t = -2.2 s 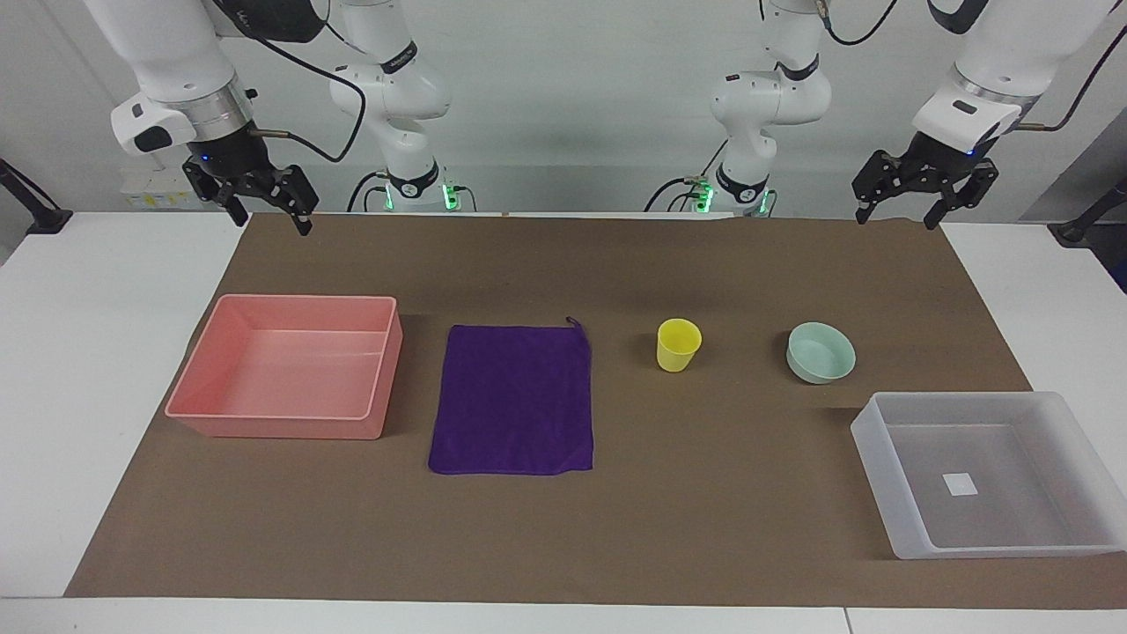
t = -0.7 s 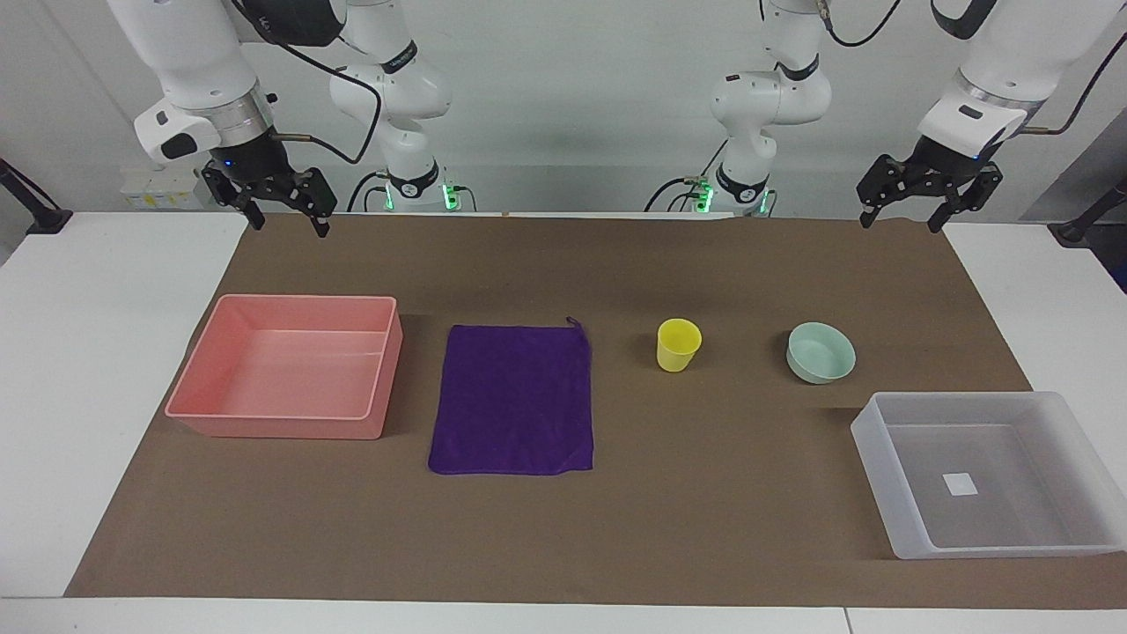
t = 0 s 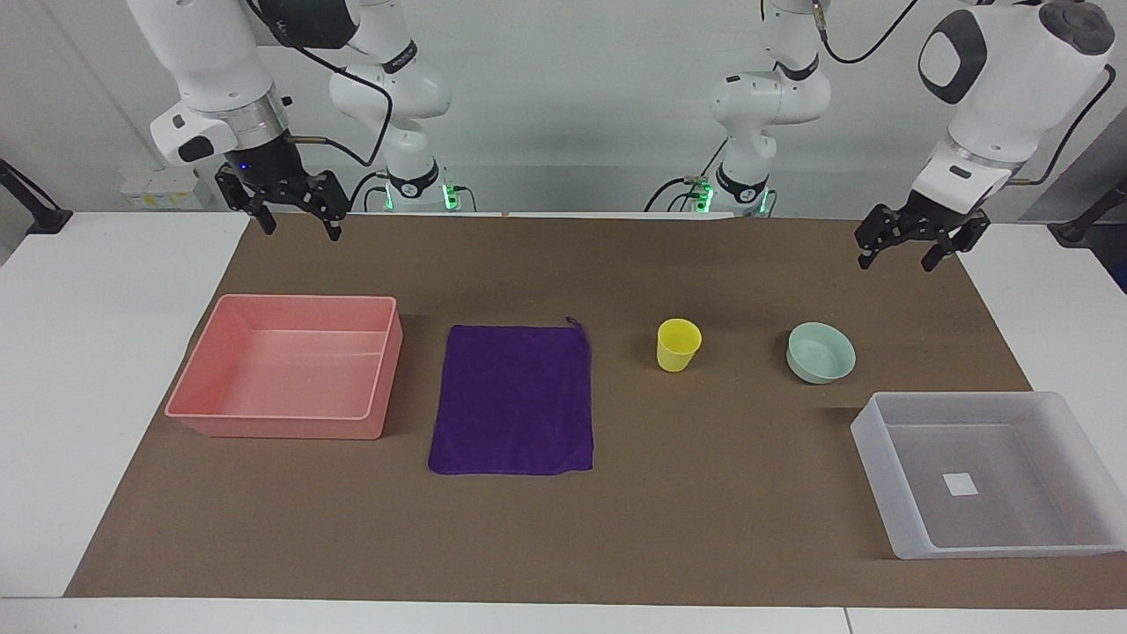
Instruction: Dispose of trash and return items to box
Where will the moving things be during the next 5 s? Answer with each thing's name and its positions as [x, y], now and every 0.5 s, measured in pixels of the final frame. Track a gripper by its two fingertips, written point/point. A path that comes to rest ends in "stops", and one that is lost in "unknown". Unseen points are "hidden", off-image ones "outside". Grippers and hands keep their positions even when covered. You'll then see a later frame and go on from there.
mint green bowl: [821, 352] [821, 352] [821, 352] [821, 352] [818, 351] [814, 348] [828, 351] [863, 361] [897, 388] [956, 435] [990, 467]
robot's left gripper: [850, 292]/[905, 293] [830, 327]/[879, 326] [826, 340]/[872, 338] [819, 346]/[862, 344] [833, 348]/[840, 348] [841, 350]/[844, 350] [872, 350]/[874, 350] [905, 370]/[907, 370] [956, 401]/[958, 400] [1009, 450]/[1011, 449] [1021, 461]/[1023, 461]
robot's right gripper: [299, 248]/[359, 254] [329, 284]/[388, 289] [385, 320]/[442, 326] [403, 344]/[460, 350] [406, 347]/[462, 353] [426, 354]/[481, 358] [449, 366]/[503, 369] [487, 391]/[538, 391] [497, 403]/[545, 402] stops

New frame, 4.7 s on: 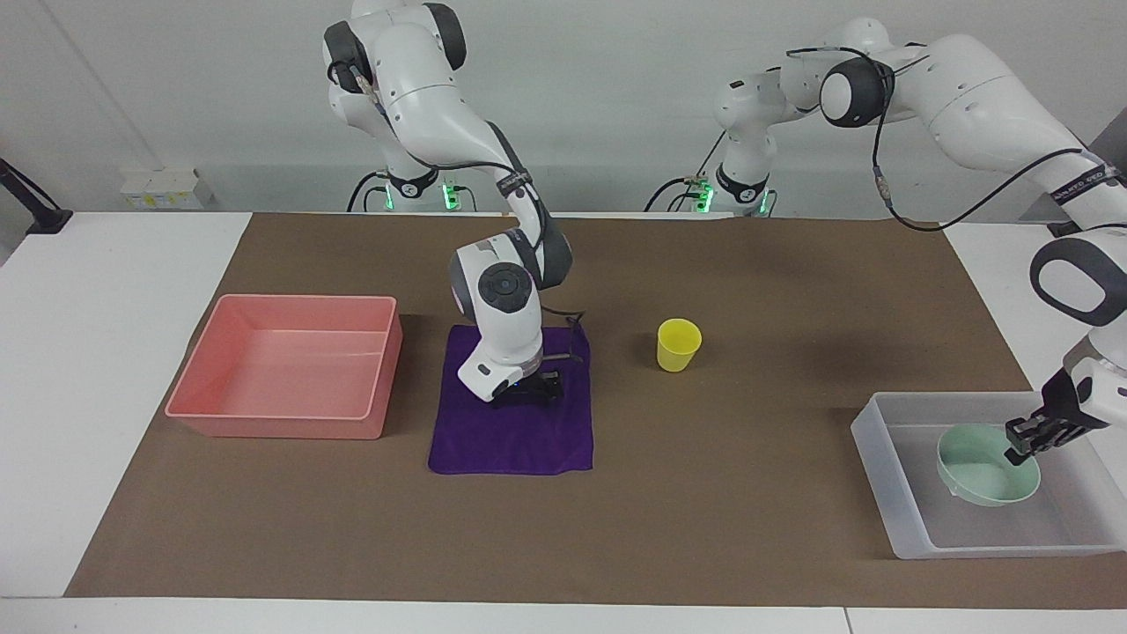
purple cloth: [512, 398] [512, 398] [514, 402] [514, 409] [495, 394] [477, 382] [394, 357] [315, 332] [296, 339] [309, 363] [312, 368]
robot's left gripper: [1020, 457]/[1021, 457] [1020, 463]/[1022, 463] [1025, 464]/[1027, 464] [1011, 471]/[1013, 470] [997, 472]/[1035, 464] [1004, 470]/[1058, 460] [992, 443]/[1057, 438] [894, 399]/[958, 402] [770, 374]/[826, 380] [711, 354]/[763, 359] [684, 343]/[733, 349]
robot's right gripper: [495, 404]/[543, 403] [505, 404]/[532, 404] [518, 399]/[519, 399] [514, 389]/[516, 389] [485, 366]/[486, 366] [428, 346]/[429, 346] [327, 310]/[329, 310] [266, 306]/[268, 306] [263, 327]/[265, 327] [281, 345]/[283, 346] [292, 355]/[293, 355]

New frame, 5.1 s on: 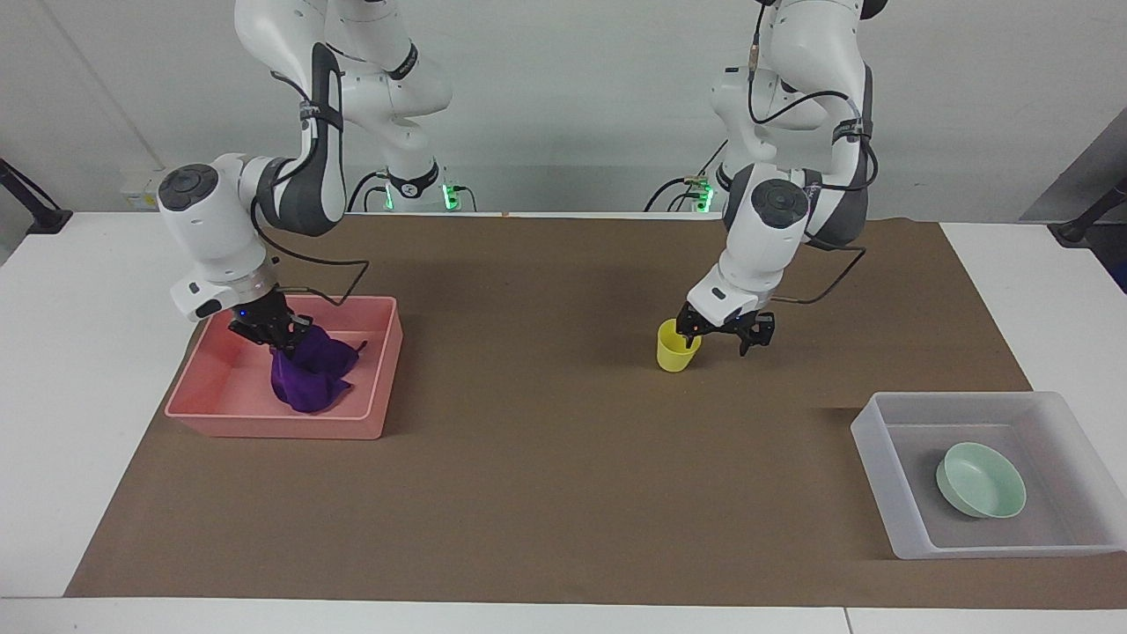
yellow cup: [678, 343] [677, 343] [671, 344] [708, 352] [782, 368] [839, 381] [929, 402] [1006, 450] [993, 462] stops
robot's left gripper: [684, 342]/[731, 348] [693, 347]/[711, 349] [688, 344]/[690, 345] [713, 348]/[714, 348] [812, 365]/[814, 365] [922, 385]/[924, 385] [1013, 399]/[1014, 398] [1030, 440]/[1032, 440] [1016, 455]/[1018, 454] [1020, 455]/[1021, 454] [1025, 458]/[1026, 458]
robot's right gripper: [293, 355]/[294, 355] [287, 355]/[300, 356] [251, 341]/[303, 345] [232, 315]/[288, 320] [235, 272]/[294, 279] [229, 222]/[290, 230] [232, 201]/[293, 209] stops

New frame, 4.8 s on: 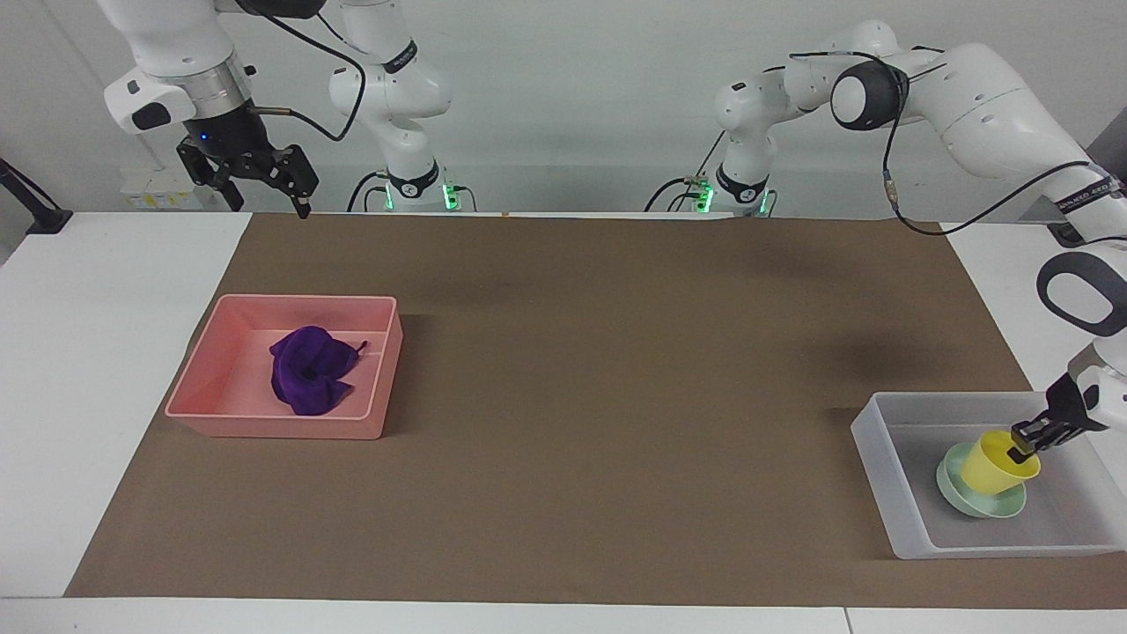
robot's left gripper: [1026, 455]/[1027, 455] [1017, 458]/[1018, 458] [1003, 456]/[1020, 451] [1004, 450]/[1046, 440] [999, 422]/[1059, 416] [935, 359]/[1001, 361] [884, 280]/[952, 287] [872, 230]/[939, 236] [871, 219]/[936, 226] [870, 214]/[936, 220] [883, 212]/[948, 217]

